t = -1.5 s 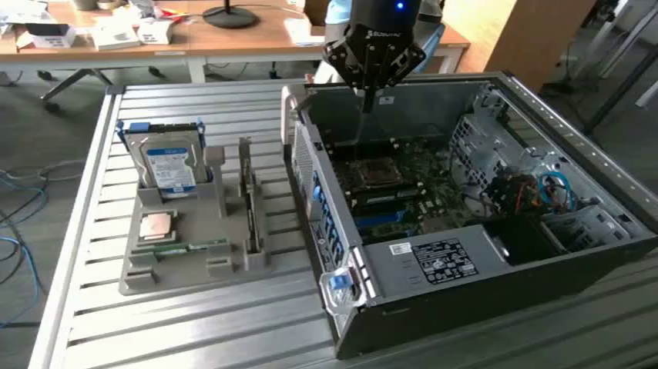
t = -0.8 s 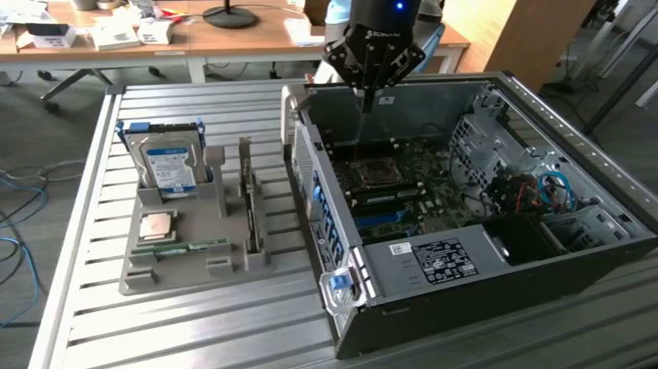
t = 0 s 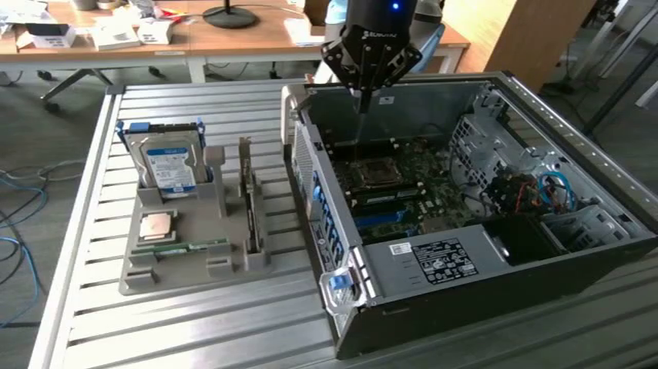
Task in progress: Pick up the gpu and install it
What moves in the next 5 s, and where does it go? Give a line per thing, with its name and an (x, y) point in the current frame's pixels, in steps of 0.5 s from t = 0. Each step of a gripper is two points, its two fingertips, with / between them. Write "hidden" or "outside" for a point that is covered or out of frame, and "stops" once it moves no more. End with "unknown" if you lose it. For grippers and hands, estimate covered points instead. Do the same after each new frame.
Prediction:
gripper: (360, 109)/(360, 109) (356, 109)/(356, 109) (352, 110)/(351, 110) (347, 111)/(346, 111) (342, 111)/(341, 112) (336, 112)/(335, 112) (330, 113)/(330, 113) (324, 114)/(324, 114) (318, 115)/(317, 115) (311, 116)/(310, 116) (304, 117)/(303, 117)

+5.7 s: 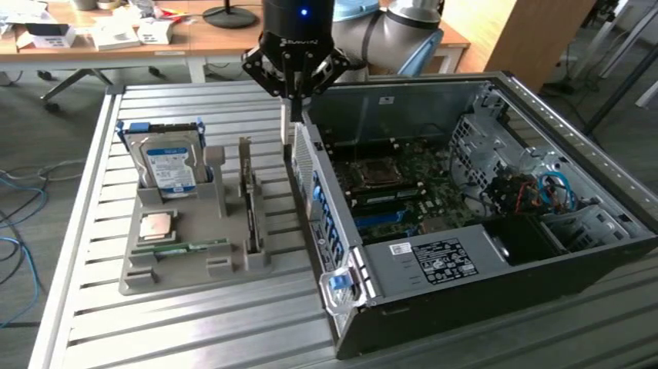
gripper: (294, 118)/(294, 118) (287, 119)/(286, 119) (279, 120)/(278, 120) (271, 121)/(270, 121) (262, 122)/(262, 122) (254, 122)/(254, 123) (247, 123)/(246, 123) (238, 124)/(238, 124) (231, 125)/(231, 125) (224, 126)/(224, 126) (220, 127)/(219, 127)

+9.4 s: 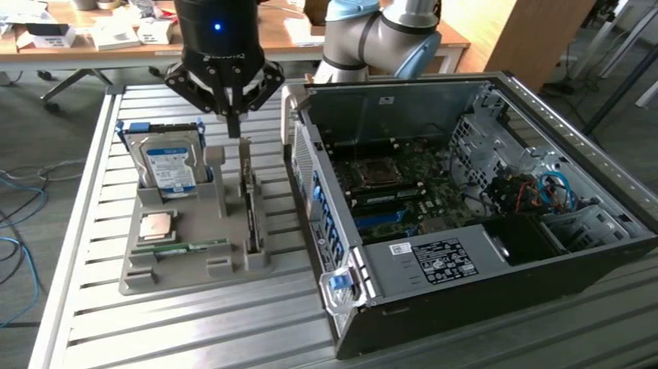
gripper: (234, 134)/(234, 134) (234, 136)/(234, 136) (235, 137)/(234, 137) (235, 139)/(234, 139) (235, 139)/(234, 139) (235, 139)/(234, 139) (235, 139)/(234, 139) (243, 139)/(227, 140) (248, 138)/(221, 140) stops

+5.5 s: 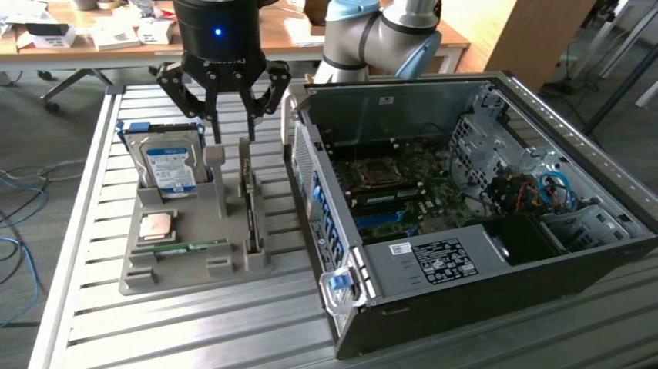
gripper: (250, 138)/(219, 139) (244, 139)/(226, 140) (237, 139)/(233, 140) (235, 139)/(235, 139) (235, 139)/(235, 139) (235, 139)/(235, 139) (238, 139)/(231, 140) (246, 139)/(224, 140) stops

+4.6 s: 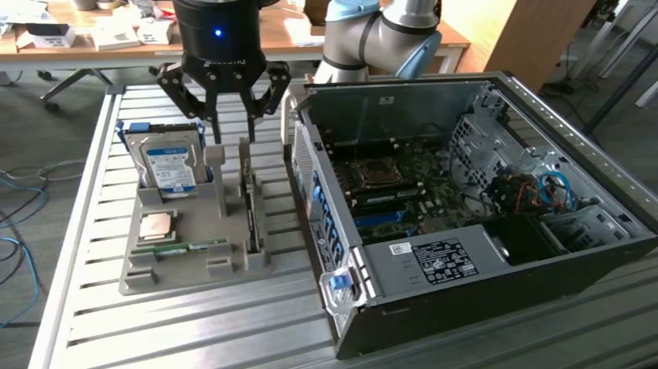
gripper: (250, 138)/(219, 140) (250, 140)/(220, 142) (250, 142)/(220, 144) (250, 143)/(220, 144) (250, 145)/(220, 146) (250, 147)/(221, 149) (251, 149)/(221, 151) (251, 151)/(221, 153) (251, 153)/(222, 155) stops

